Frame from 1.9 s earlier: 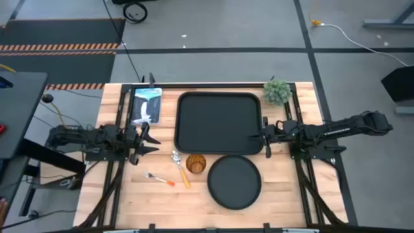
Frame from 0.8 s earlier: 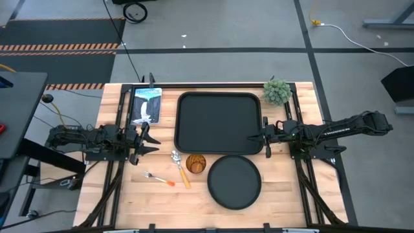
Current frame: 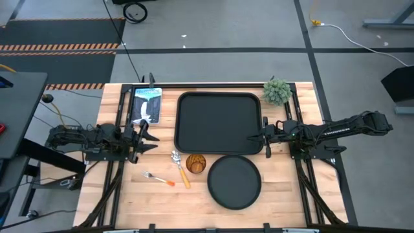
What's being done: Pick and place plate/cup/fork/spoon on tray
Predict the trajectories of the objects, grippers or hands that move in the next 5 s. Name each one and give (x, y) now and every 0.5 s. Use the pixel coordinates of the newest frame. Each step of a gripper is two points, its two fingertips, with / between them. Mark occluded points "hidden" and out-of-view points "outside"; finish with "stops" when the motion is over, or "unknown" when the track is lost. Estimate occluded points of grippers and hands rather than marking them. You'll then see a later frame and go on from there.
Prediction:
amber plastic cup: (196, 164) (196, 164) (196, 164) (196, 164) (196, 164) (196, 164) (200, 154) (204, 144) (223, 112) (226, 109) (228, 111)
robot's left gripper: (159, 139)/(158, 145) (166, 143)/(165, 148) (175, 149)/(175, 154) (186, 147)/(187, 156) (195, 149)/(197, 159) (196, 152)/(198, 159) (195, 155)/(195, 156) (204, 133)/(204, 134) (221, 103)/(221, 103) (227, 99)/(227, 100) (227, 99)/(228, 103)

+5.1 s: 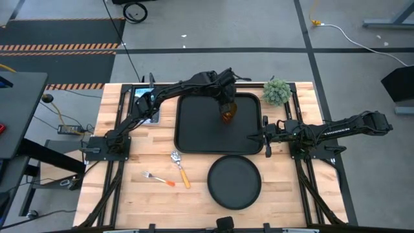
amber plastic cup: (228, 112) (228, 112) (234, 110) (237, 108) (239, 105) (242, 103) (245, 104) stops
robot's left gripper: (227, 97)/(228, 102) (214, 102)/(215, 108) (222, 108)/(223, 111) (227, 111)/(227, 112) (235, 111)/(235, 112) (233, 109)/(233, 110) (237, 100)/(237, 102) (230, 109)/(230, 110) (229, 133)/(229, 133) (217, 155)/(217, 158) (212, 159)/(216, 166)

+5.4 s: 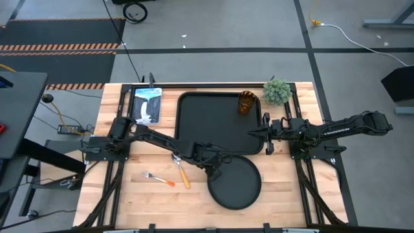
round black plate: (234, 182) (233, 182) (224, 180) (226, 138) (229, 131) stops
robot's left gripper: (211, 162)/(215, 168) (211, 166)/(213, 169) (213, 154)/(213, 155) (211, 120)/(211, 120) (211, 113)/(211, 114) (213, 112)/(215, 113) (206, 113)/(209, 116) (195, 143)/(198, 147) (178, 159)/(181, 160) (165, 175)/(166, 175) (174, 178)/(174, 178)
robot's right gripper: (248, 133)/(248, 132) (248, 133)/(248, 132) (248, 133)/(248, 132) (251, 129)/(251, 128) (252, 128)/(252, 128) (252, 128)/(252, 127) (252, 130)/(252, 129) (253, 135)/(253, 134) (253, 138)/(253, 137) (253, 143)/(253, 142) (254, 144)/(254, 143)

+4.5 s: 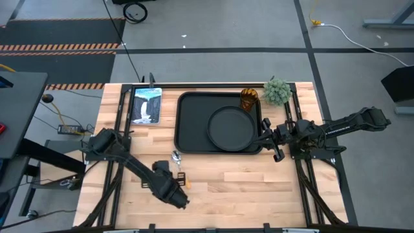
orange-handled fork: hidden (159, 179) hidden hidden (154, 190) hidden hidden hidden (153, 190) (155, 187) (167, 166)
robot's left gripper: (165, 175)/(166, 175) (174, 178)/(174, 178) (171, 184)/(171, 184) (172, 185)/(173, 185) (158, 205)/(158, 205) (154, 198)/(154, 198) (152, 192)/(152, 192) (149, 184)/(153, 184) (150, 185)/(155, 186) (155, 184)/(156, 184) (172, 159)/(173, 159)

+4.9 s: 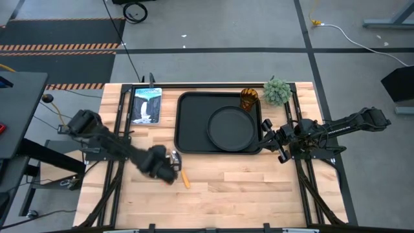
orange-handled fork: (165, 170) (177, 151) (188, 132) (199, 125) (203, 126) stops
robot's left gripper: (168, 165)/(169, 165) (188, 136)/(188, 136) (195, 118)/(195, 118) (201, 121)/(201, 121) (204, 122)/(204, 122) (203, 123)/(205, 123) (195, 127)/(200, 128) (196, 157)/(200, 158) (182, 169)/(186, 170) (179, 173)/(183, 173) (179, 174)/(181, 174)

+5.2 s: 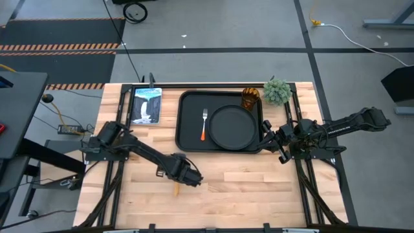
yellow-handled spoon: (179, 176) (192, 156) (193, 134) (191, 125) stops
robot's left gripper: (178, 175)/(180, 176) (192, 157)/(194, 158) (194, 126)/(195, 127) (191, 121)/(193, 122) (190, 123)/(195, 124) (196, 114)/(199, 118) (214, 111)/(215, 117) (210, 127)/(210, 131) (195, 137)/(195, 140) (178, 139)/(178, 142) (167, 144)/(167, 146)
robot's right gripper: (258, 147)/(257, 146) (258, 147)/(257, 146) (258, 147)/(257, 146) (258, 146)/(257, 145) (258, 146)/(257, 145) (254, 139)/(254, 138) (249, 128)/(249, 127) stops

